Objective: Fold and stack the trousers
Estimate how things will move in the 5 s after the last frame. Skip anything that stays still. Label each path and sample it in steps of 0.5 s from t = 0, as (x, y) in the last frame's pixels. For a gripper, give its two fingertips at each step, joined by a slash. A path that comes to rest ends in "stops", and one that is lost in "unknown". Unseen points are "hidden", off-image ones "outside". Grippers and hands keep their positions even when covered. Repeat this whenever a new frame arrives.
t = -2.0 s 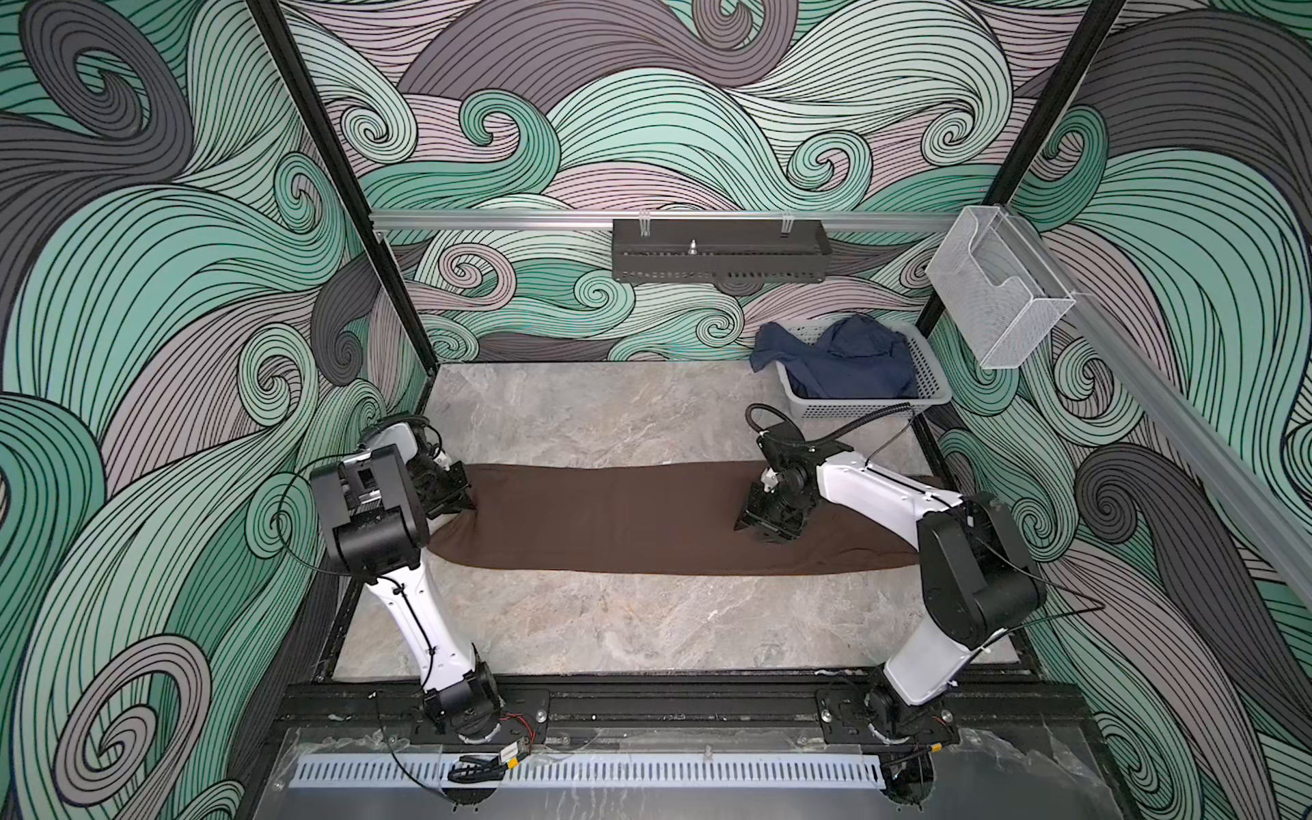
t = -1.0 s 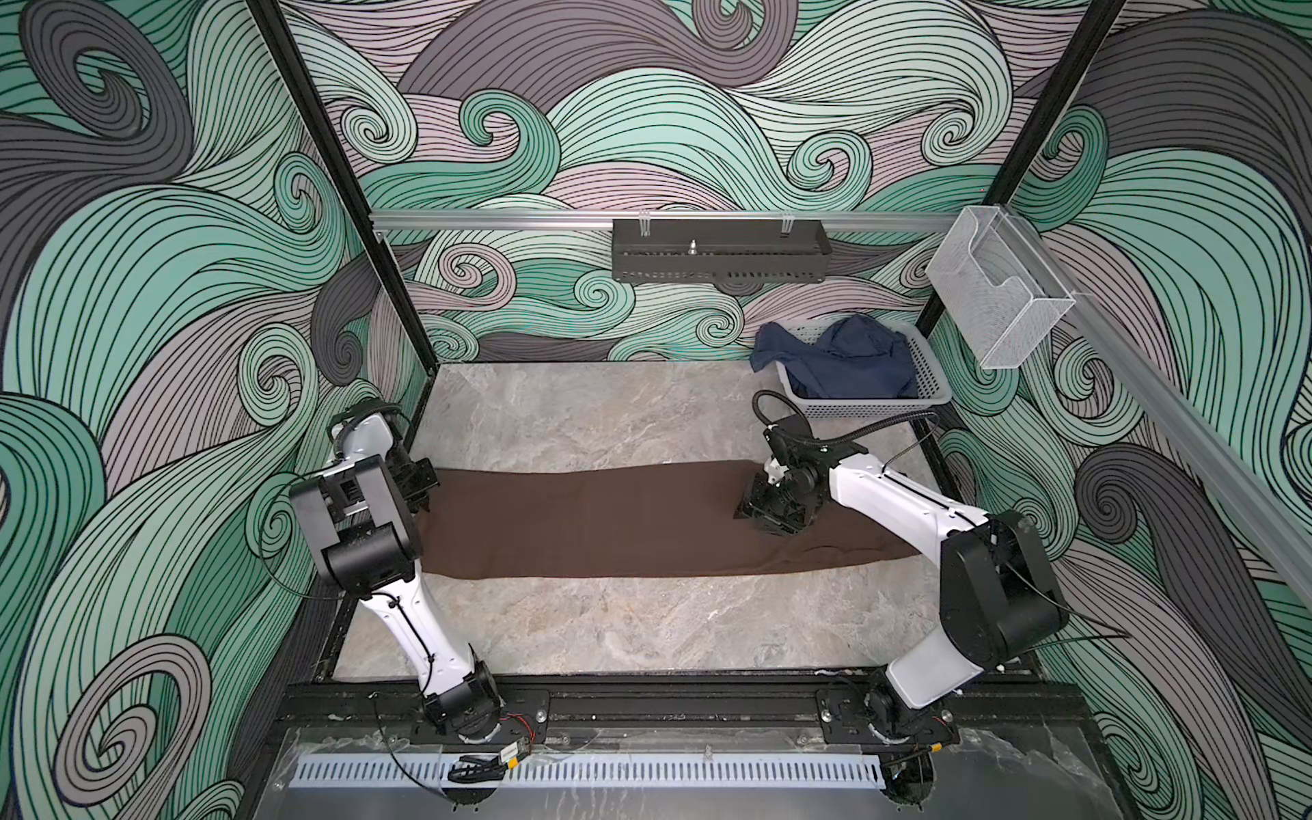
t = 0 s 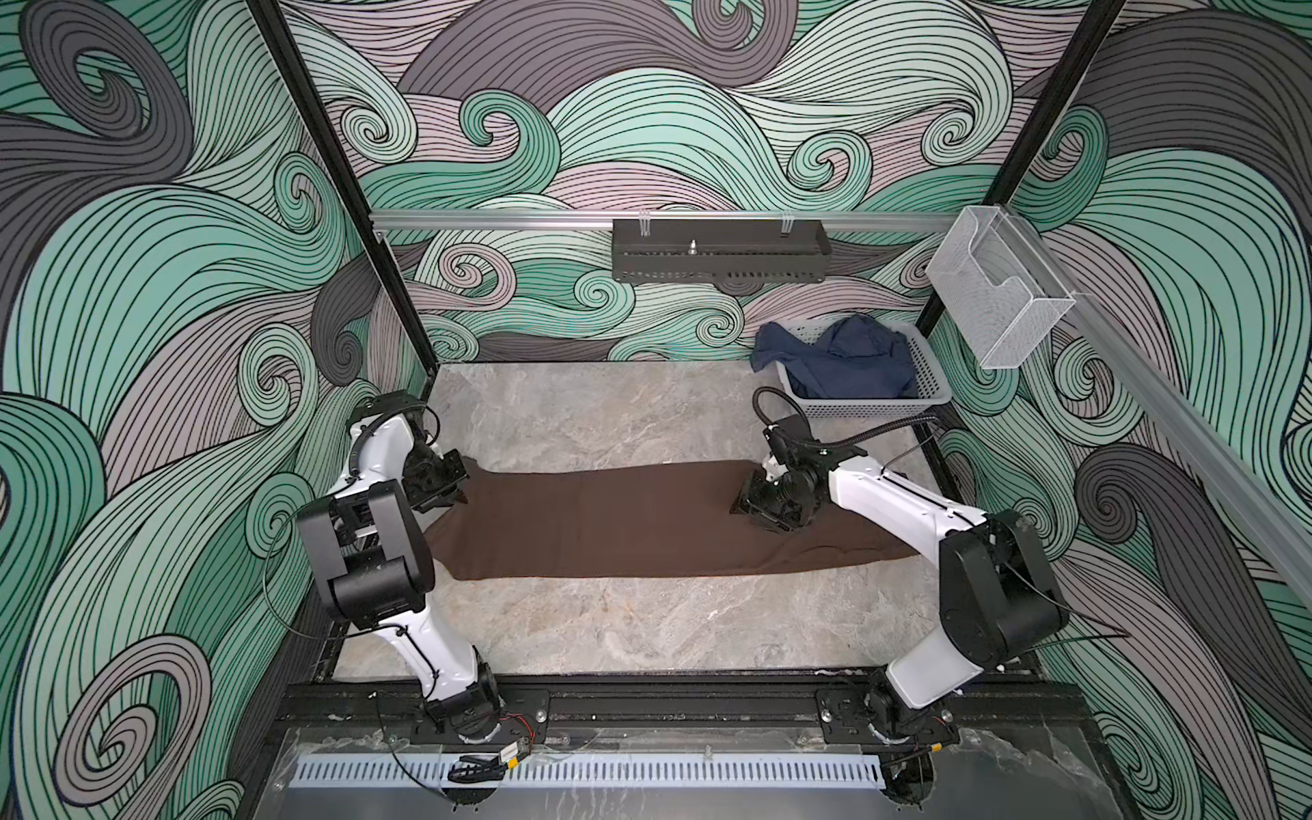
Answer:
brown trousers: (674, 521) (697, 520) (719, 519) (734, 519) (740, 519) stops
left gripper: (459, 502)/(465, 498) (521, 494)/(527, 489) (582, 486)/(588, 480) (640, 477)/(647, 472) (673, 483)/(680, 479) (696, 496)/(704, 492) (722, 480)/(738, 467) (611, 474)/(642, 453) (562, 490)/(589, 464) (548, 489)/(576, 466) (544, 499)/(571, 480)
right gripper: (732, 508)/(765, 527) (751, 513)/(779, 529) (770, 517)/(793, 532) (779, 519)/(800, 533) (779, 519)/(800, 533) (779, 519)/(800, 533) (779, 515)/(804, 531) (744, 467)/(773, 486) (695, 506)/(722, 518) (738, 500)/(768, 515) (768, 497)/(799, 512)

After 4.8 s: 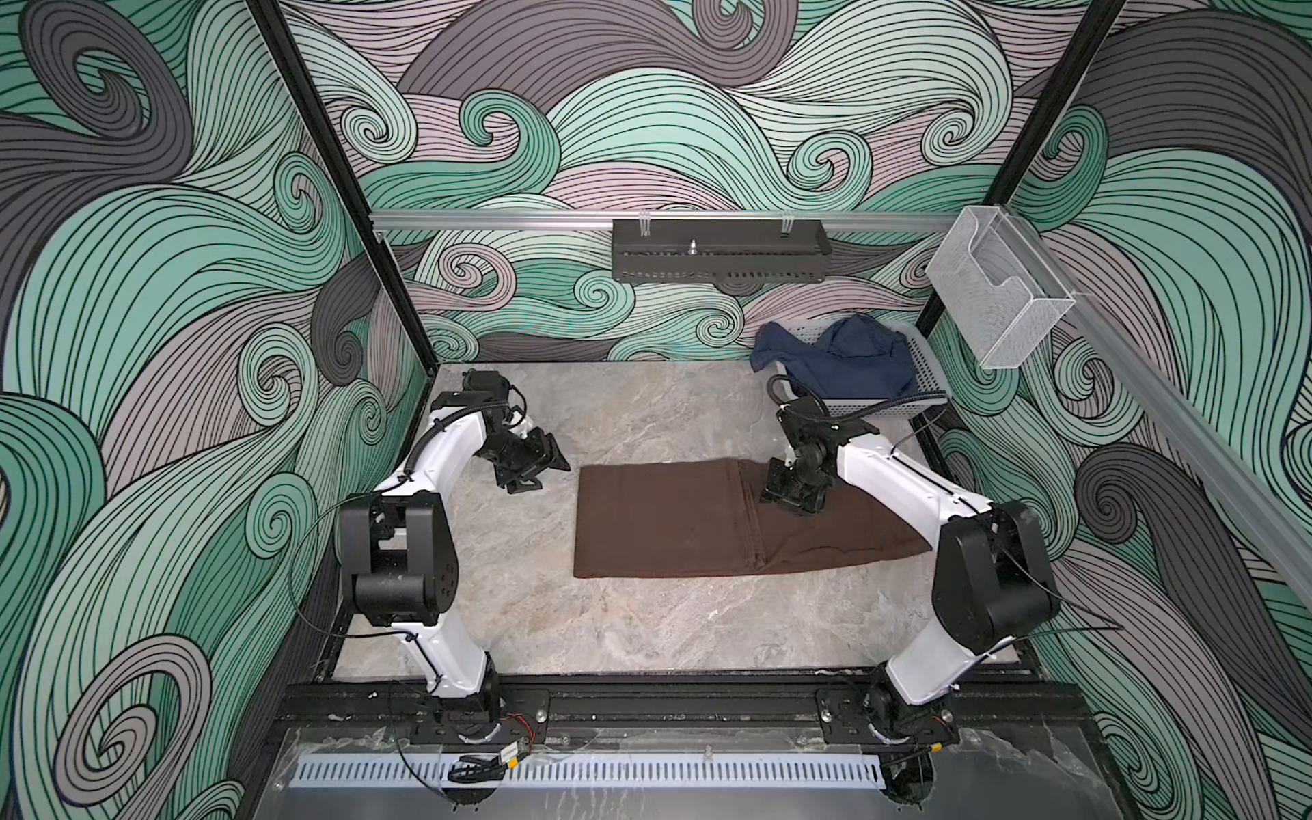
brown trousers: (746, 519) (746, 519) (746, 519) (744, 518) (700, 512) (618, 506) (603, 504) stops
left gripper: (539, 488)/(568, 467) (552, 515)/(575, 498) (566, 523)/(589, 508) (575, 524)/(593, 513) (542, 510)/(550, 505) (467, 494)/(476, 489) (453, 492)/(461, 486) (450, 493)/(458, 487) stops

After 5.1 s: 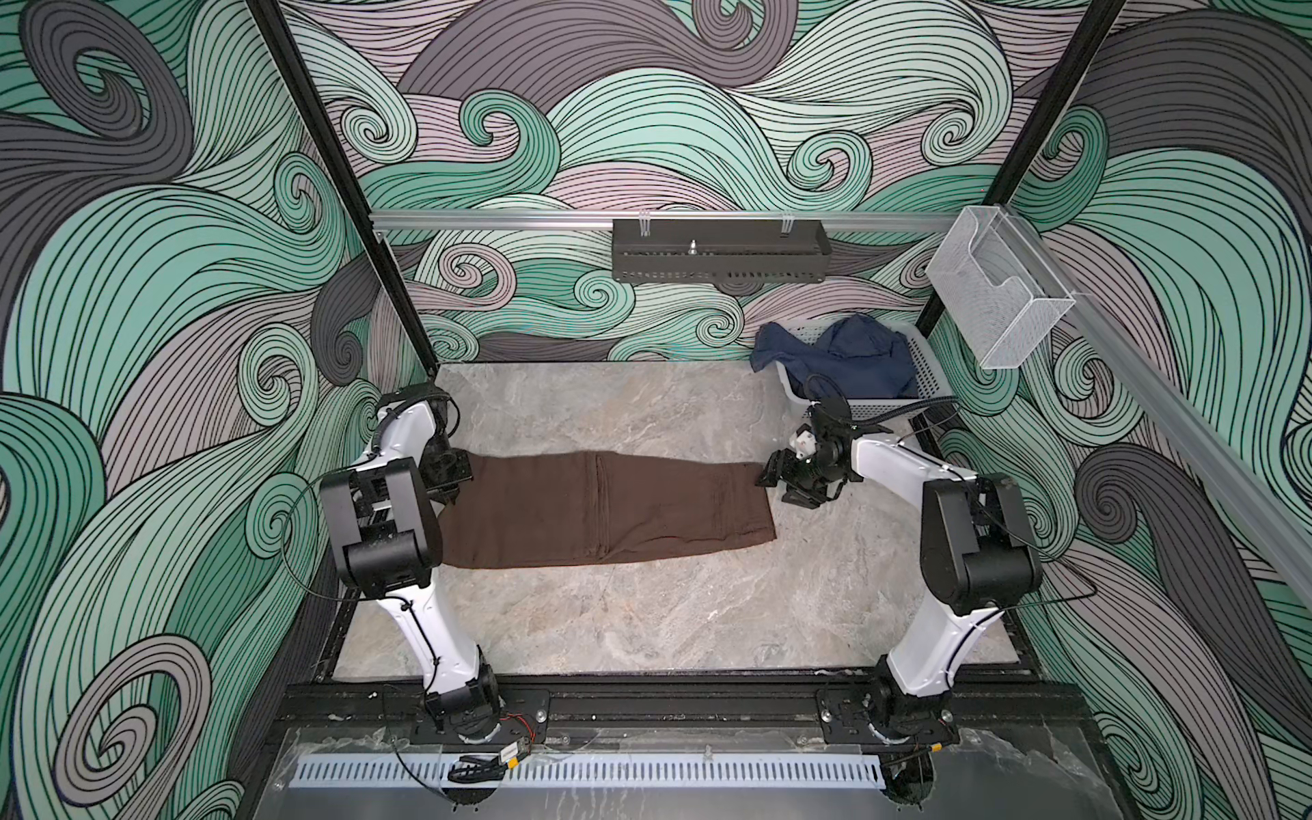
brown trousers: (603, 508) (603, 508) (601, 508) (629, 513) (641, 515) (651, 515) (656, 515) stops
left gripper: (447, 502)/(455, 496) (447, 502)/(455, 496) (468, 491)/(476, 486) (558, 492)/(566, 488) (634, 485)/(642, 481) (681, 483)/(689, 479) (704, 487)/(712, 483) (713, 487)/(721, 482) (715, 489)/(724, 484) (696, 468)/(719, 456) (634, 472)/(663, 457)
right gripper: (758, 482)/(783, 500) (752, 498)/(771, 510) (747, 502)/(757, 509) (740, 500)/(750, 507) (733, 500)/(743, 508) (730, 500)/(740, 508) (728, 500)/(738, 508) (729, 500)/(739, 508) (730, 500)/(740, 508) (742, 474)/(759, 486) (713, 471)/(734, 483)

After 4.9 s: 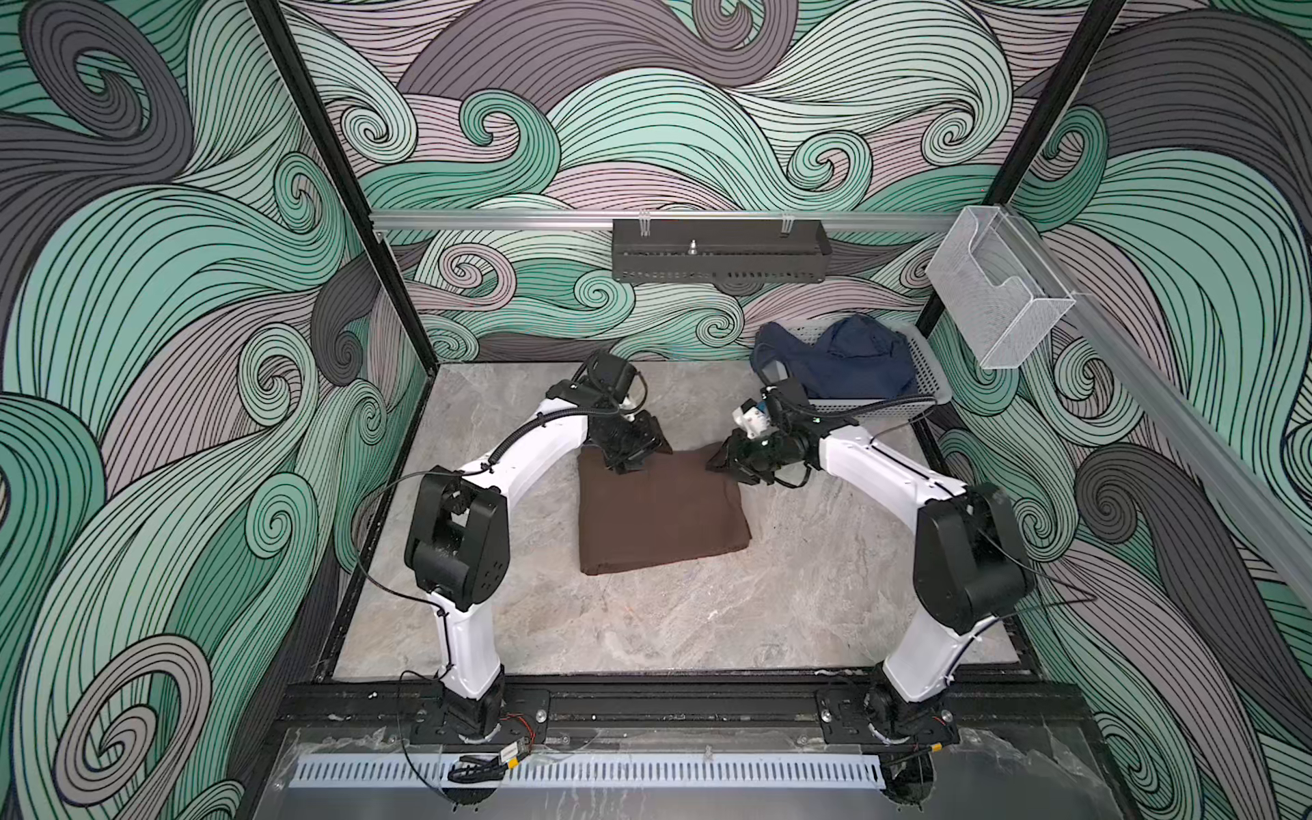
brown trousers: (660, 508) (660, 508) (638, 515) (619, 511) (607, 508) (607, 508) (591, 492) (543, 444) (497, 410) (488, 402) (488, 402)
left gripper: (640, 465)/(668, 449) (601, 519)/(629, 506) (580, 523)/(613, 517) (576, 493)/(590, 471) (587, 493)/(587, 462) (619, 533)/(619, 508) (615, 517)/(618, 494) (560, 462)/(564, 443) (515, 431)/(519, 415) (501, 423)/(506, 407) (506, 422)/(501, 394)
right gripper: (709, 465)/(732, 478) (736, 504)/(748, 515) (715, 515)/(728, 523) (719, 483)/(733, 502) (720, 486)/(739, 515) (715, 541)/(740, 574) (711, 537)/(736, 569) (698, 525)/(722, 554) (685, 516)/(706, 542) (683, 505)/(702, 529) (729, 482)/(741, 513)

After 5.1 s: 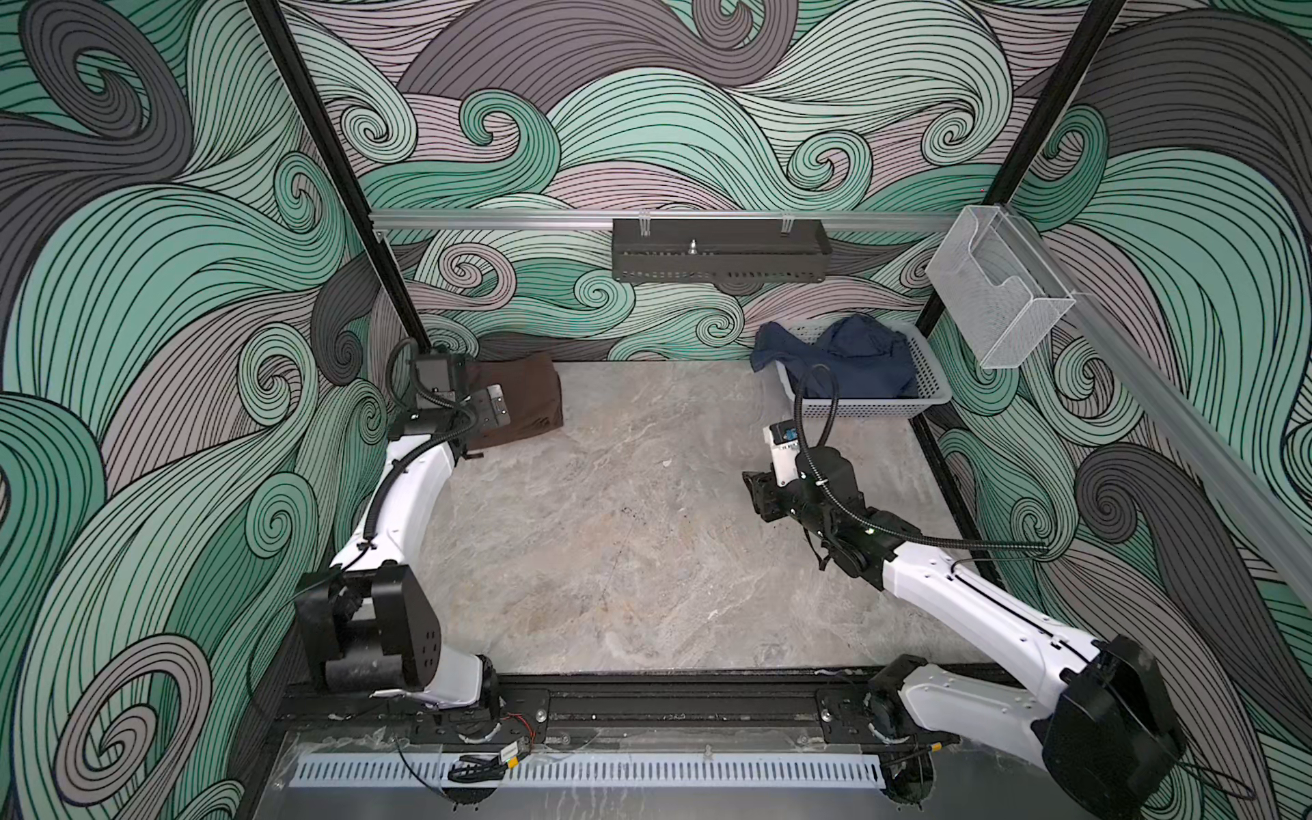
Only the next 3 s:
left gripper: (508, 422)/(500, 389) (506, 484)/(492, 453) (504, 508)/(490, 482) (508, 502)/(495, 475) (519, 500)/(511, 472) (531, 502)/(527, 474) (531, 502)/(527, 474)
right gripper: (744, 476)/(754, 508) (816, 461)/(812, 494) (836, 482)/(830, 508) (827, 475)/(820, 502) (819, 472)/(813, 499) stops

